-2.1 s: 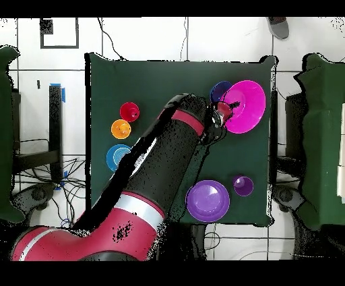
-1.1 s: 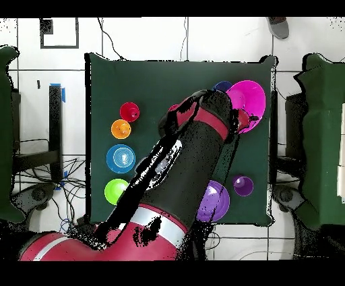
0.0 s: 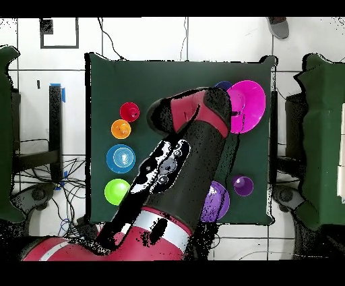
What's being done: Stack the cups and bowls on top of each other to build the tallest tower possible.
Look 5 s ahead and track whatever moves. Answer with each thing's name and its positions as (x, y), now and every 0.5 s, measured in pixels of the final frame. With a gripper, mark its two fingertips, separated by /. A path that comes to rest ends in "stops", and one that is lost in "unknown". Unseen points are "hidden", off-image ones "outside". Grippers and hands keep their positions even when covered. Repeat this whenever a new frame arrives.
robot gripper: (239, 112)/(238, 115) (225, 106)/(225, 112) (219, 103)/(221, 110) (218, 101)/(221, 109) (219, 98)/(223, 106) (221, 93)/(226, 101) (224, 90)/(229, 97) (223, 90)/(228, 98) (221, 91)/(226, 100) (222, 92)/(227, 100) (226, 92)/(231, 100)

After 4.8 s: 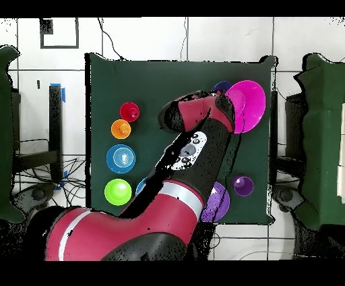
large pink bowl: (244, 107) (244, 107) (244, 107) (244, 107) (244, 107) (242, 107) (241, 106) (240, 106) (236, 107) (235, 106) (231, 106)
robot gripper: (223, 92)/(229, 100) (229, 92)/(235, 100) (234, 92)/(240, 100) (234, 93)/(239, 101) (229, 97)/(234, 104) (225, 100)/(230, 107) (223, 100)/(228, 107) (219, 101)/(225, 108) (213, 102)/(217, 110) (210, 99)/(215, 107) (210, 93)/(214, 102)

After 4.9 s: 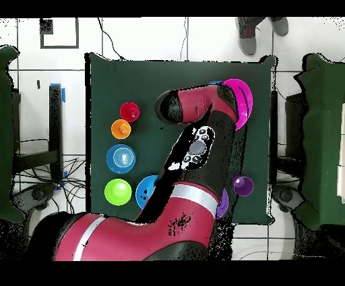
large pink bowl: (232, 105) (228, 108) stops
robot gripper: (210, 94)/(215, 103) (209, 88)/(213, 97) (207, 83)/(211, 92) (205, 81)/(210, 90) (203, 80)/(208, 89) (202, 77)/(207, 85) (206, 72)/(212, 80) (207, 72)/(213, 80) (203, 76)/(209, 84) (200, 80)/(206, 88) (200, 81)/(206, 89)

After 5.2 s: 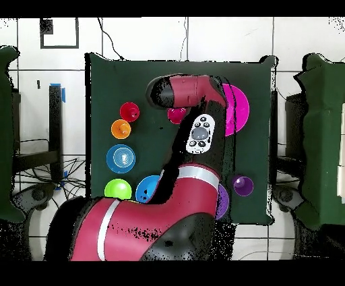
robot gripper: (201, 80)/(206, 88) (201, 78)/(206, 86) (201, 79)/(207, 87) (202, 81)/(208, 89) (202, 82)/(208, 90) (202, 82)/(208, 91) (202, 85)/(208, 93) (202, 87)/(208, 95) (202, 89)/(208, 96) stops

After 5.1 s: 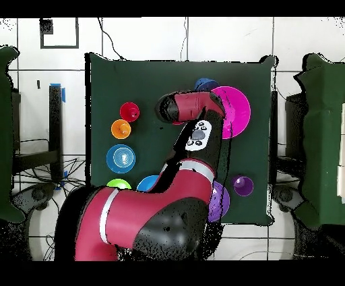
dark blue cup: (207, 90) (208, 89) (213, 93) (212, 89) (213, 82) (214, 56) (217, 49) (221, 71) (223, 93) (224, 91) (224, 88)
robot gripper: (202, 91)/(208, 98) (204, 92)/(210, 98) (209, 96)/(211, 98) (207, 92)/(210, 95) (207, 86)/(210, 88) (208, 62)/(210, 64) (210, 53)/(213, 56) (213, 71)/(215, 74) (215, 91)/(215, 94) (216, 89)/(215, 93) (215, 87)/(215, 90)

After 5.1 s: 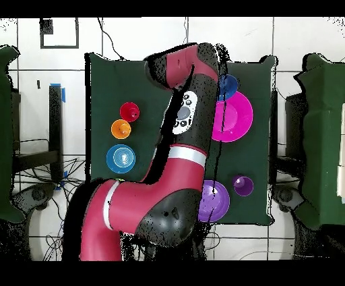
dark blue cup: (224, 88) (225, 94) (225, 98) (228, 95) (232, 89) (232, 90) (231, 95) (230, 99) (230, 101) (229, 102) (227, 104)
robot gripper: (215, 86)/(215, 90) (216, 92)/(215, 95) (216, 96)/(215, 99) (219, 93)/(218, 96) (223, 87)/(222, 90) (222, 88)/(221, 91) (221, 92)/(220, 96) (221, 96)/(219, 100) (220, 98)/(219, 101) (220, 100)/(218, 103) (218, 101)/(217, 105)

